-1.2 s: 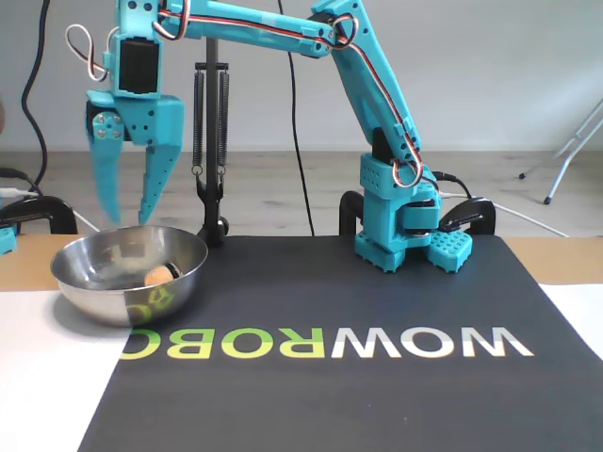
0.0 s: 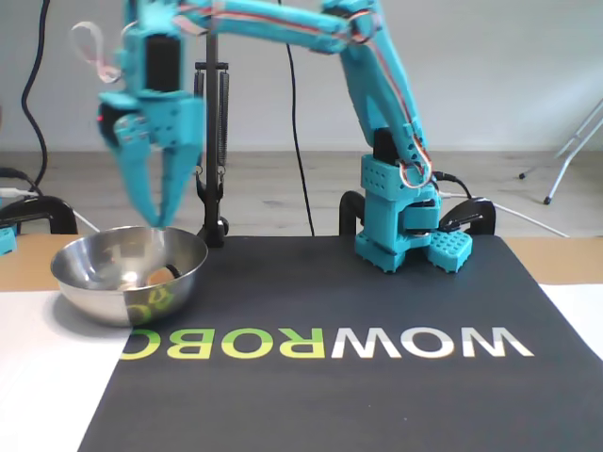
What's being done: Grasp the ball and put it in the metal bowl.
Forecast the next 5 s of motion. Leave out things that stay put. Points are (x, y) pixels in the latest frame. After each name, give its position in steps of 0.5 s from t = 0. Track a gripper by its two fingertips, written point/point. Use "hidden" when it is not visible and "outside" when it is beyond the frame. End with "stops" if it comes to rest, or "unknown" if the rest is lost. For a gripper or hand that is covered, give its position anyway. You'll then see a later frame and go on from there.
gripper: (158, 228)/(158, 228) (241, 211)/(241, 211) (337, 205)/(337, 205) (430, 215)/(430, 215) (465, 252)/(465, 252) (480, 261)/(480, 261) (475, 254)/(475, 254) (475, 254)/(475, 254) (471, 270)/(471, 270) (460, 294)/(460, 294) (460, 294)/(460, 294)

